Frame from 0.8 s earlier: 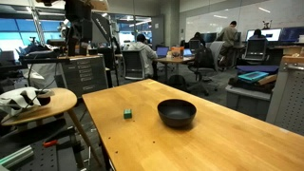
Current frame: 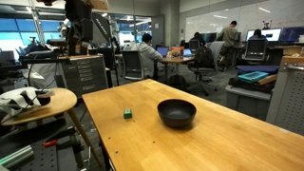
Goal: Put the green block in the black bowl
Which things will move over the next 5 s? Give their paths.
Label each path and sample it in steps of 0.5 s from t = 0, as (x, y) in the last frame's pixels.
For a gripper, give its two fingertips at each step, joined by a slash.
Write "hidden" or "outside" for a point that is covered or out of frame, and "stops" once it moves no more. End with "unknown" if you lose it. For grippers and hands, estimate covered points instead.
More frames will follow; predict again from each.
gripper: (83, 54)/(73, 56) (86, 58)/(76, 58) (102, 68)/(97, 65) (113, 79)/(113, 73) (119, 95)/(123, 87) (118, 104)/(121, 96) (122, 112)/(124, 102) (127, 115)/(128, 104) (128, 117)/(129, 111) (128, 115)/(128, 110) (130, 114)/(130, 109)

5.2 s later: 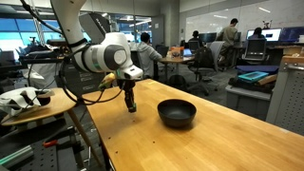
green block: (133, 108) (143, 98) (151, 91) (161, 92) (169, 99) (175, 105) (180, 110) (177, 115) (172, 117) stops
gripper: (133, 111)/(133, 107) (143, 103)/(143, 98) (153, 92)/(152, 88) (160, 95)/(159, 91) (173, 102)/(171, 97) (178, 105)/(176, 100) (179, 115)/(177, 109) (184, 112)/(180, 101) (183, 95)/(176, 86) (175, 75)/(164, 73) (171, 62)/(157, 63)

